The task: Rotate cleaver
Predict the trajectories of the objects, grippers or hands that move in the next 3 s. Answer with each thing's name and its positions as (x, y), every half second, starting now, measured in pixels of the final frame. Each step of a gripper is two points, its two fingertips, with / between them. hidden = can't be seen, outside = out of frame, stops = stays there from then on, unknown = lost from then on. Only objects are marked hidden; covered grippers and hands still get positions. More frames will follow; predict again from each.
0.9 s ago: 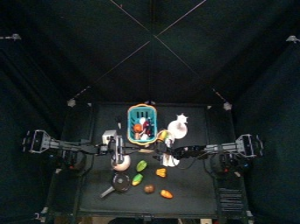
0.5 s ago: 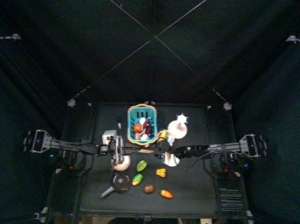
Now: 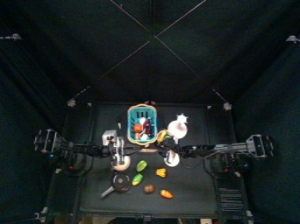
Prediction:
toy cleaver with wooden handle: (144, 150) (147, 150) (152, 151) (153, 152) (152, 152) (151, 151) (149, 148)
left gripper: (141, 148)/(141, 151) (143, 148)/(143, 151) (149, 149)/(149, 152) (151, 149)/(151, 152) (151, 149)/(151, 152) (151, 149)/(151, 153) (149, 146)/(149, 156)
right gripper: (157, 152)/(160, 140) (164, 158)/(164, 143) (156, 157)/(157, 145) (151, 153)/(151, 147) (150, 152)/(151, 149) (151, 152)/(151, 149) (151, 150)/(152, 147)

